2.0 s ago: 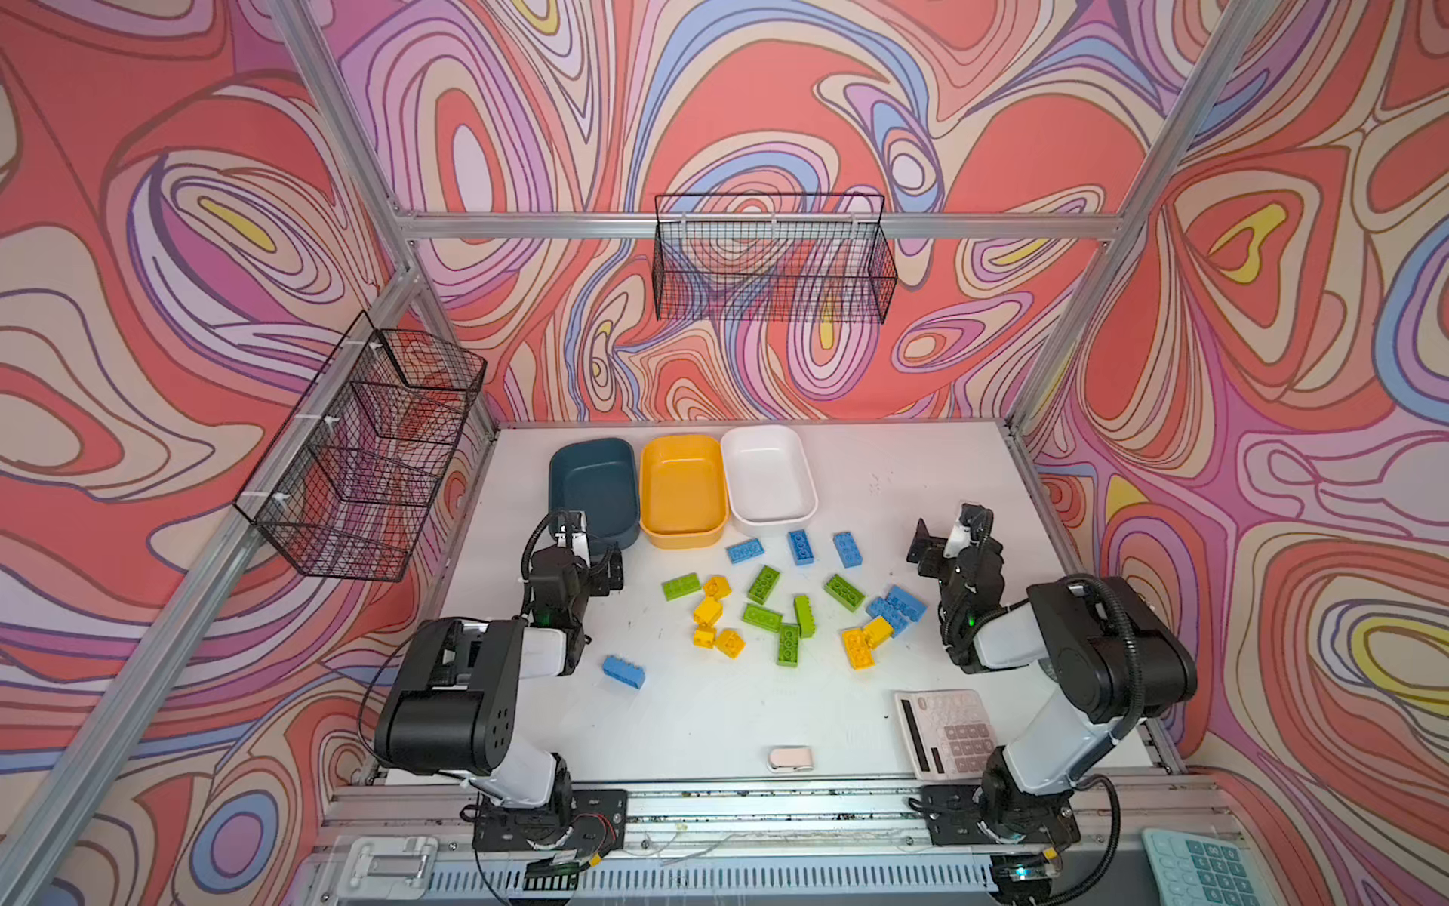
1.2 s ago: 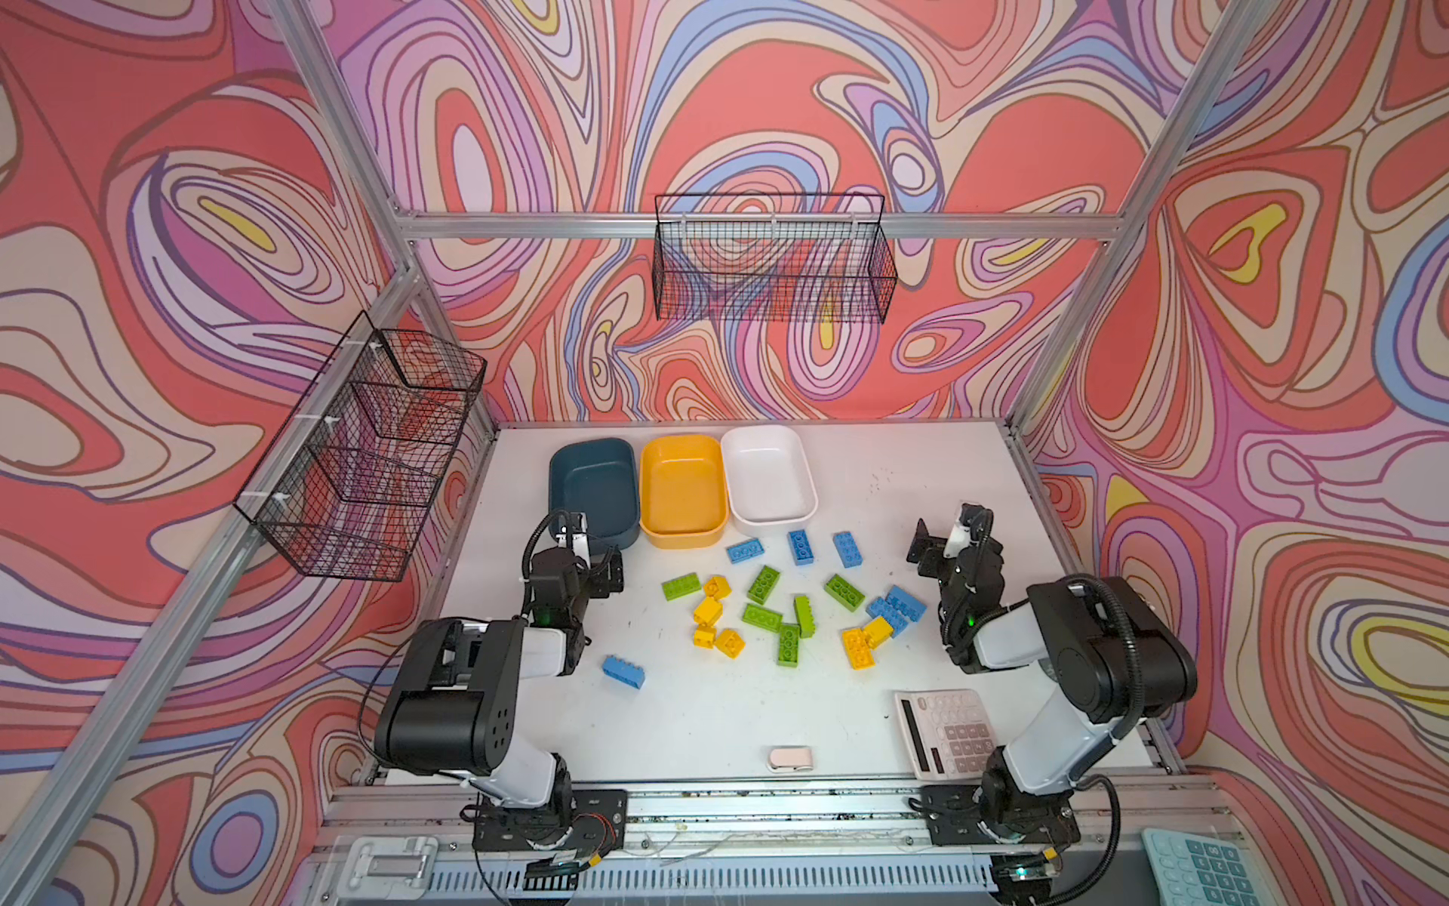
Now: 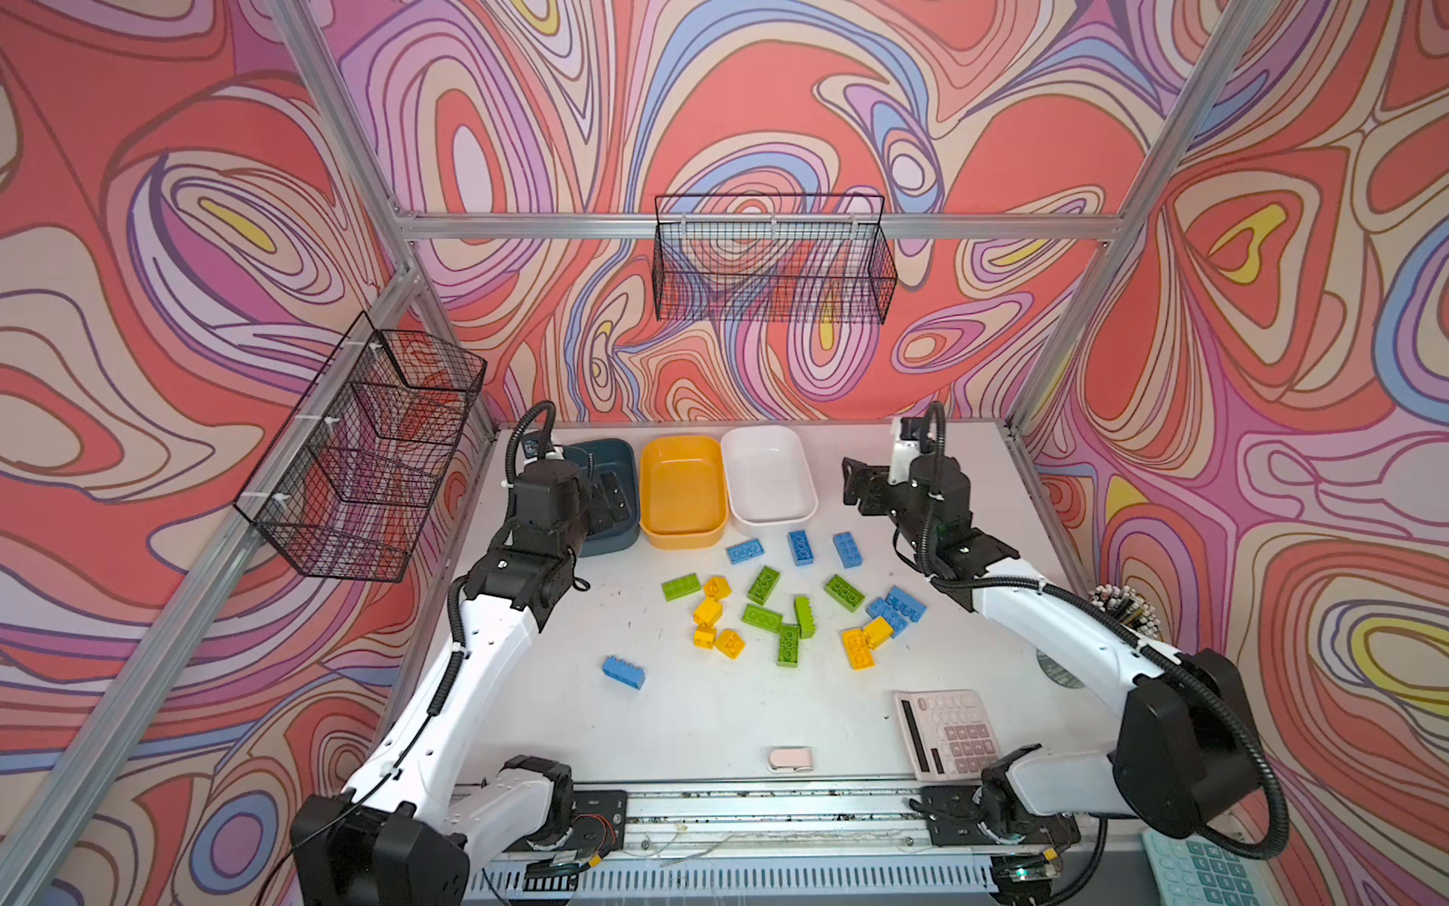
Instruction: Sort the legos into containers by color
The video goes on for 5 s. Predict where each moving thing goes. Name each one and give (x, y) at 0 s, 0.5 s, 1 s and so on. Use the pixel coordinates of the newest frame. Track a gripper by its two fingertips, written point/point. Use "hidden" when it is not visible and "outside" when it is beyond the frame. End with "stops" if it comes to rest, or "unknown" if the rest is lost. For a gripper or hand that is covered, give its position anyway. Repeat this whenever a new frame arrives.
blue lego brick: (799, 546) (799, 546) (799, 546) (799, 547) (799, 548) (788, 485) hidden (781, 492) stops
robot's left gripper: (553, 498)/(613, 479) (548, 538)/(610, 526) (554, 539)/(614, 528) (555, 539)/(615, 528) (554, 539)/(615, 528) (553, 540)/(615, 529) (558, 540)/(619, 530) (561, 541)/(623, 531) (653, 514)/(704, 520) (722, 547)/(745, 554) (728, 546)/(746, 549)
robot's right gripper: (843, 462)/(892, 462) (789, 549)/(824, 541) (790, 549)/(814, 544) (791, 552)/(808, 548) (798, 557)/(810, 554) (780, 495)/(793, 491) (760, 471)/(772, 470) (753, 466)/(776, 463) (832, 485)/(858, 486) (860, 516)/(885, 520) (858, 515)/(882, 519)

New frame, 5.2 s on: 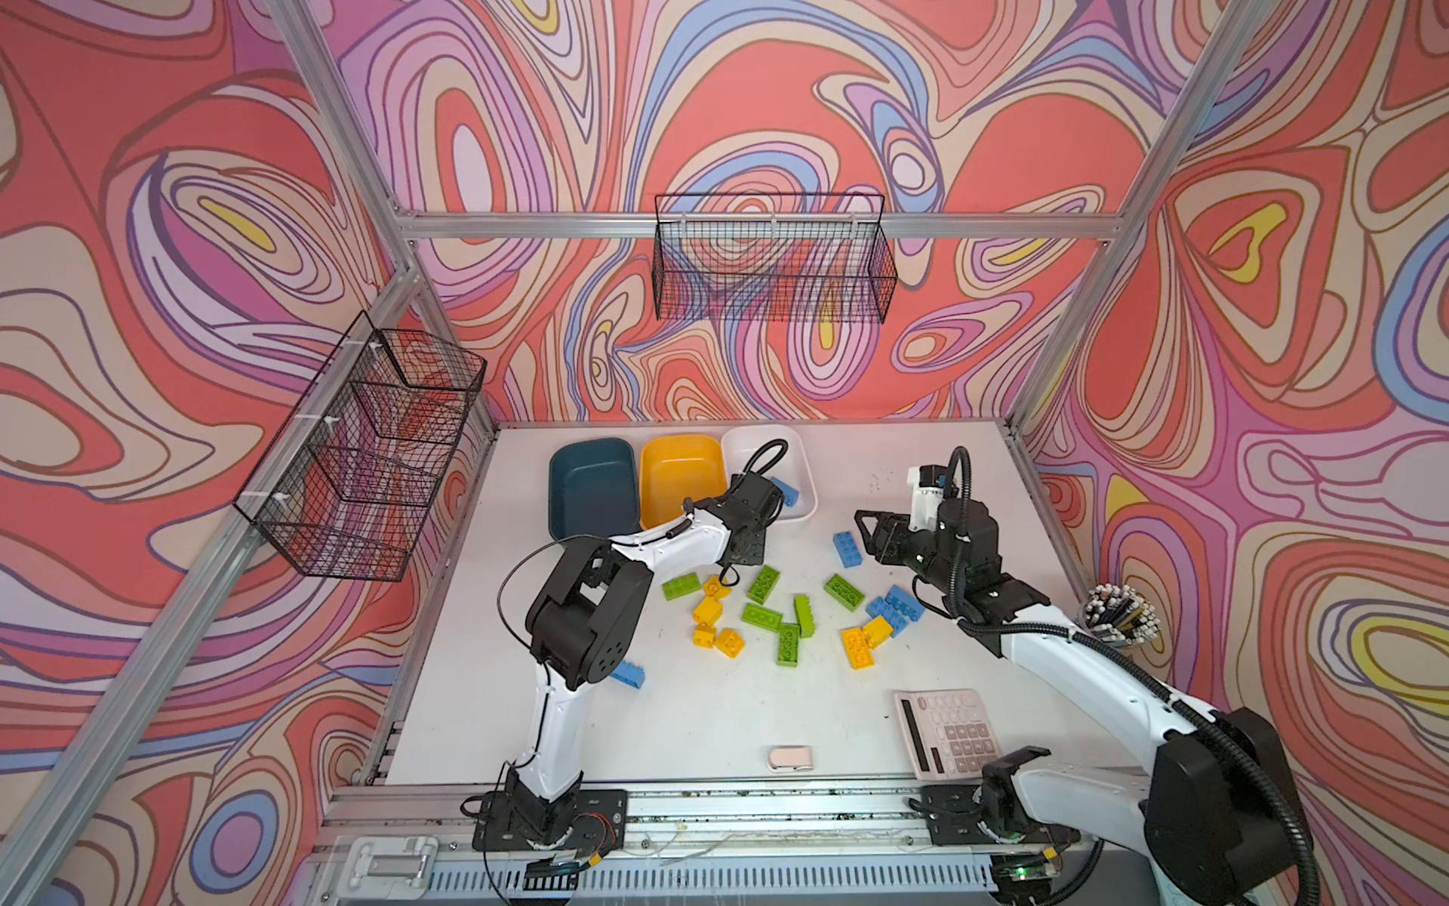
robot's left gripper: (729, 546)/(745, 547) (734, 545)/(749, 546) (741, 568)/(758, 571) (729, 561)/(761, 568) (733, 569)/(767, 579) (727, 563)/(749, 569) (729, 574)/(759, 585) (735, 569)/(765, 580) (747, 567)/(763, 573) (750, 554)/(765, 559) (769, 464)/(784, 467)

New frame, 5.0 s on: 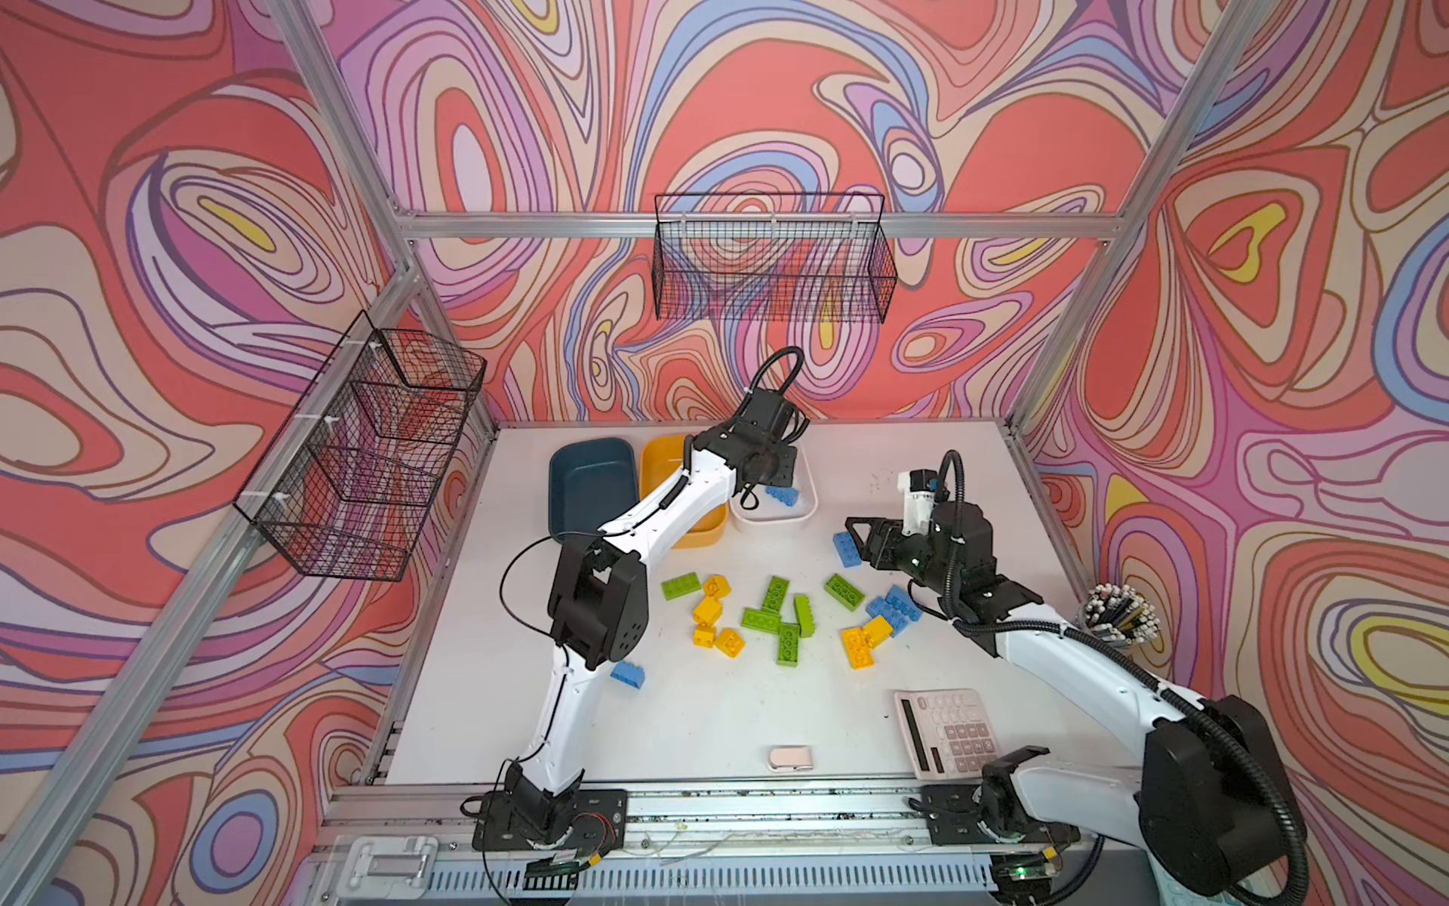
blue lego brick: (847, 548) (847, 548) (847, 548) (847, 548) (847, 548) (844, 548) (815, 491) (781, 458) (758, 479) stops
robot's left gripper: (769, 464)/(784, 467) (757, 467)/(783, 470) (730, 456)/(765, 461) (653, 521)/(694, 527) (616, 572)/(658, 577) (611, 578)/(653, 583) (595, 576)/(637, 576) (598, 577)/(639, 577) (593, 578)/(634, 576) (569, 610)/(624, 587) (593, 669)/(637, 634)
robot's right gripper: (848, 522)/(870, 524) (846, 523)/(869, 526) (842, 528)/(868, 531) (838, 539)/(864, 540) (839, 560)/(862, 559) (843, 561)/(856, 560) (818, 498)/(831, 496) (770, 473)/(781, 471) (757, 470)/(778, 469) (791, 484)/(813, 483) (809, 525)/(830, 525)

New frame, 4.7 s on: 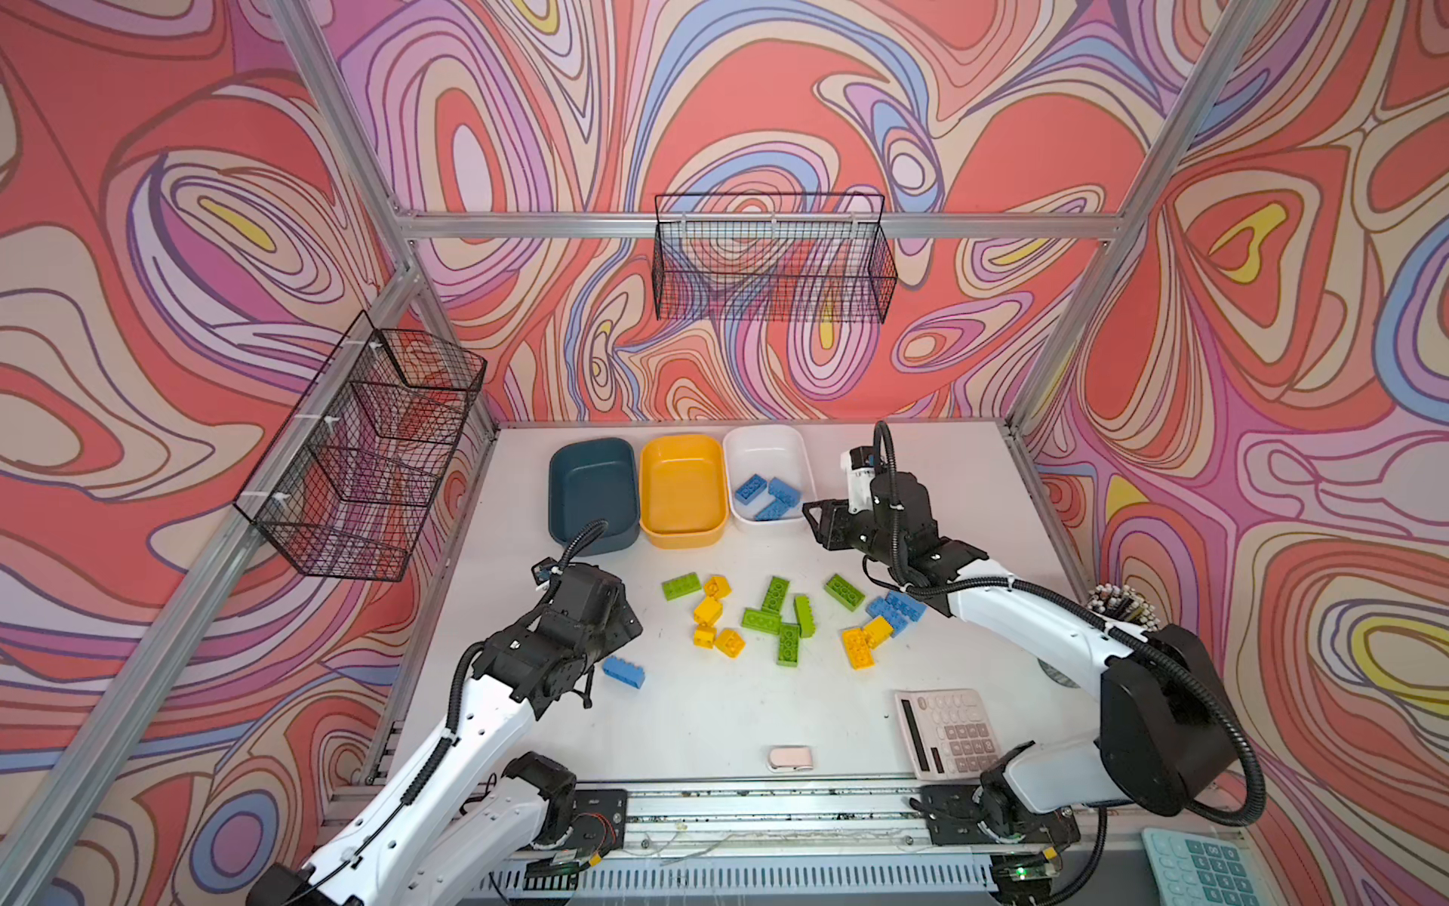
blue lego brick: (623, 670) (623, 670) (624, 670) (633, 666) (660, 617) (695, 539) (747, 485) (768, 492) stops
robot's left gripper: (575, 643)/(625, 612) (599, 669)/(639, 635) (605, 674)/(640, 644) (625, 662)/(639, 651) (637, 626)/(646, 622) (690, 517)/(700, 515) (750, 457)/(760, 455) (765, 459)/(784, 457) (762, 455)/(790, 453) (719, 457)/(754, 457) (635, 533)/(695, 538)
robot's right gripper: (804, 508)/(825, 507) (809, 526)/(829, 525) (807, 526)/(827, 525) (807, 528)/(827, 527) (804, 529)/(823, 528) (808, 548)/(826, 548) (814, 554)/(832, 554) (815, 559)/(834, 559) (818, 563)/(838, 563) (839, 562)/(864, 562) (864, 576)/(894, 579)

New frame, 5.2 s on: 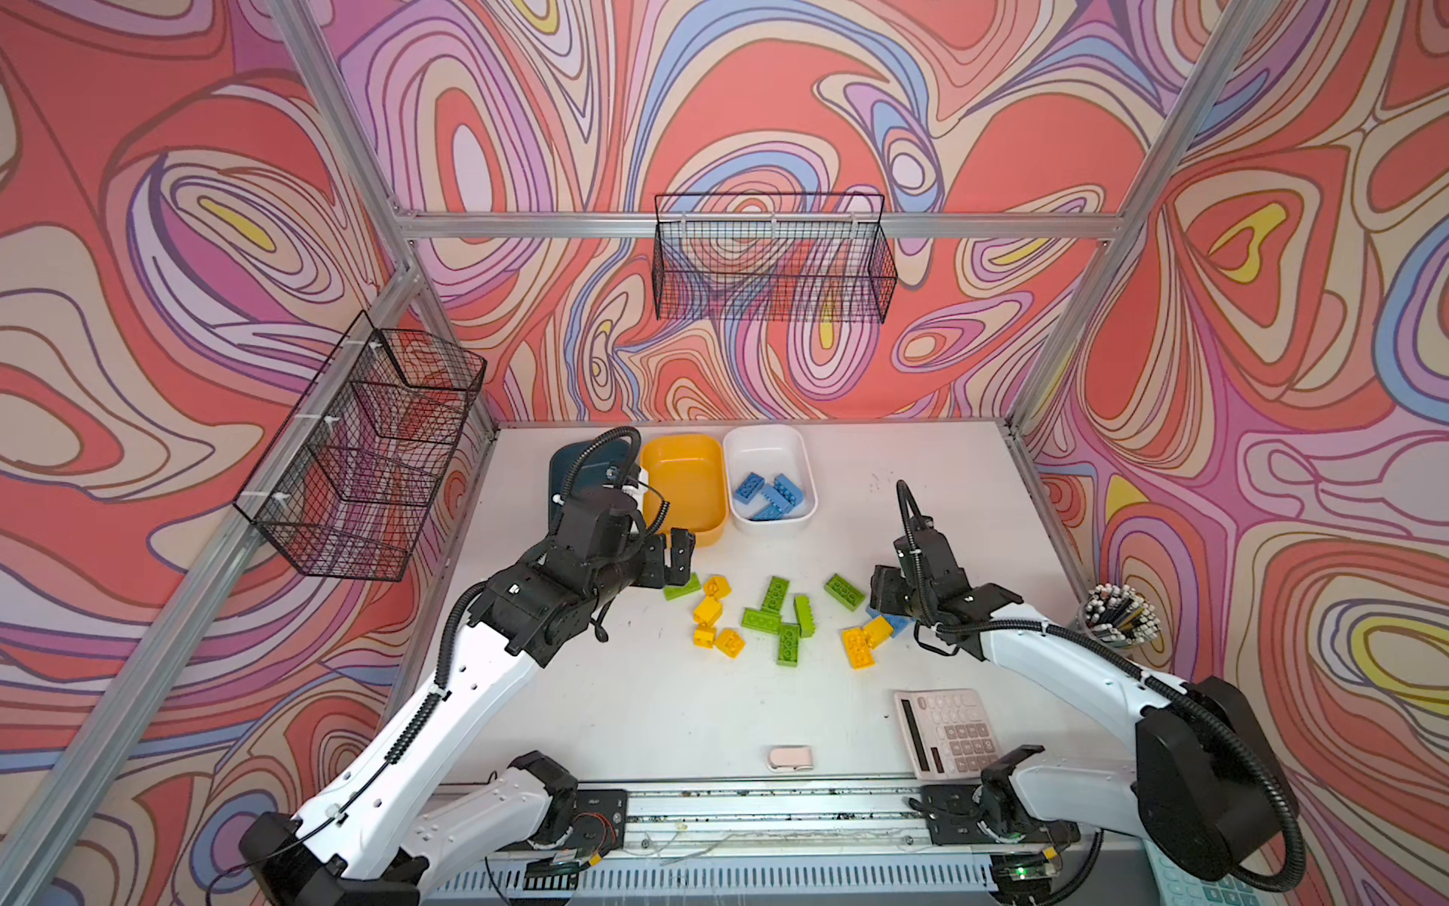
robot's right gripper: (873, 581)/(911, 587) (883, 589)/(932, 612) (889, 592)/(937, 619) (884, 580)/(930, 605) (880, 589)/(925, 609) (854, 588)/(894, 597) (849, 586)/(884, 590) (853, 583)/(868, 584) (853, 575)/(862, 575) (816, 488)/(826, 489) (773, 462)/(781, 463)

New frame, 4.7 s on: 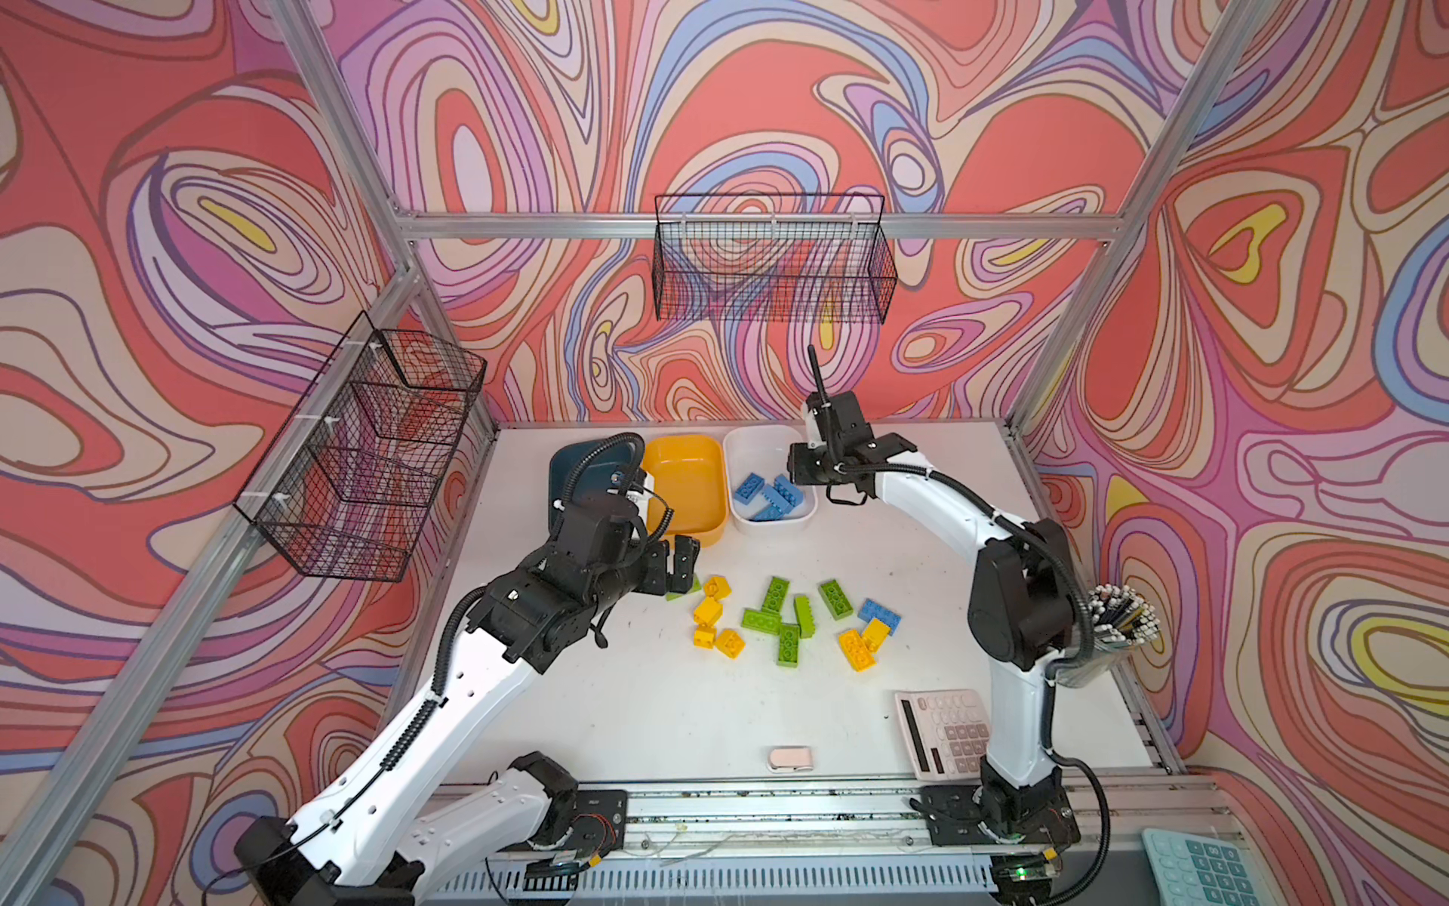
blue lego brick: (878, 614) (878, 614) (878, 614) (878, 614) (878, 614) hidden hidden hidden hidden hidden (783, 489)
robot's left gripper: (634, 538)/(696, 545) (635, 539)/(697, 547) (646, 544)/(706, 553) (682, 568)/(739, 581) (702, 591)/(757, 610) stops
robot's right gripper: (790, 466)/(798, 466) (764, 465)/(782, 466) (777, 467)/(808, 469) (833, 524)/(873, 523) (865, 596)/(906, 598) (864, 609)/(907, 611) (865, 609)/(901, 610) (871, 612)/(894, 612) (873, 601)/(886, 602) (837, 502)/(851, 503) (781, 457)/(793, 458)

